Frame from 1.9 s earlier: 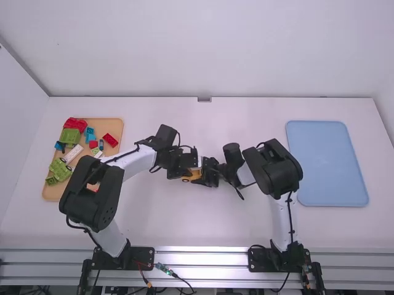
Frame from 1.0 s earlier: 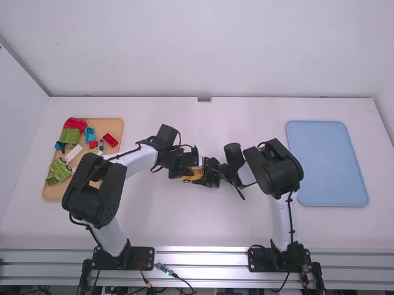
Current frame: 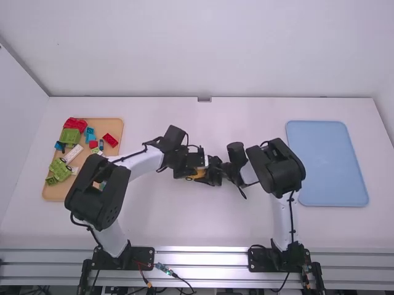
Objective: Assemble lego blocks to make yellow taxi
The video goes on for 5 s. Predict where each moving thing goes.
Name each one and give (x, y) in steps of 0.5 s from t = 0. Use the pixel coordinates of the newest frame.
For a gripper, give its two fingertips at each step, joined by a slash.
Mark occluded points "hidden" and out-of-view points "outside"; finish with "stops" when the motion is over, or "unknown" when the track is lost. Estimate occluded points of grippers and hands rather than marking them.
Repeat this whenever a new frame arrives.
robot's left gripper: (195, 166)/(196, 173) (194, 166)/(195, 173) (196, 168)/(196, 174) (197, 167)/(197, 174) (198, 168)/(198, 174) (198, 168)/(198, 174) (198, 167)/(198, 173) (198, 165)/(198, 174) (185, 145)/(189, 168) (155, 135)/(166, 157) (155, 137)/(167, 157)

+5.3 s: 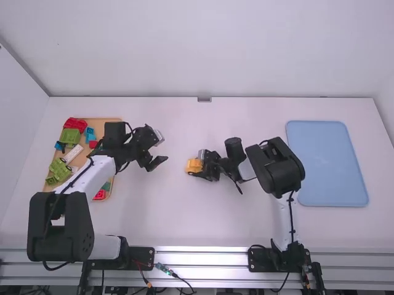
yellow lego taxi: (198, 165) (261, 131) (316, 156) (314, 159) (312, 162) hidden hidden hidden (311, 163) stops
robot's left gripper: (155, 137)/(167, 157) (154, 133)/(168, 153) (157, 134)/(172, 152) (157, 134)/(173, 152) (153, 128)/(171, 144) (142, 117)/(165, 126) (121, 129)/(147, 130) (120, 139)/(146, 138) (115, 140)/(136, 141) (120, 155)/(130, 156) (128, 173)/(131, 173)
robot's right gripper: (194, 172)/(196, 159) (257, 134)/(269, 126) (312, 155)/(327, 155) (305, 154)/(321, 155) (301, 153)/(325, 157) (286, 124)/(314, 123) (263, 131)/(289, 126) (249, 143)/(273, 135) (269, 139)/(290, 138) (273, 163)/(284, 164) (274, 184)/(276, 184)

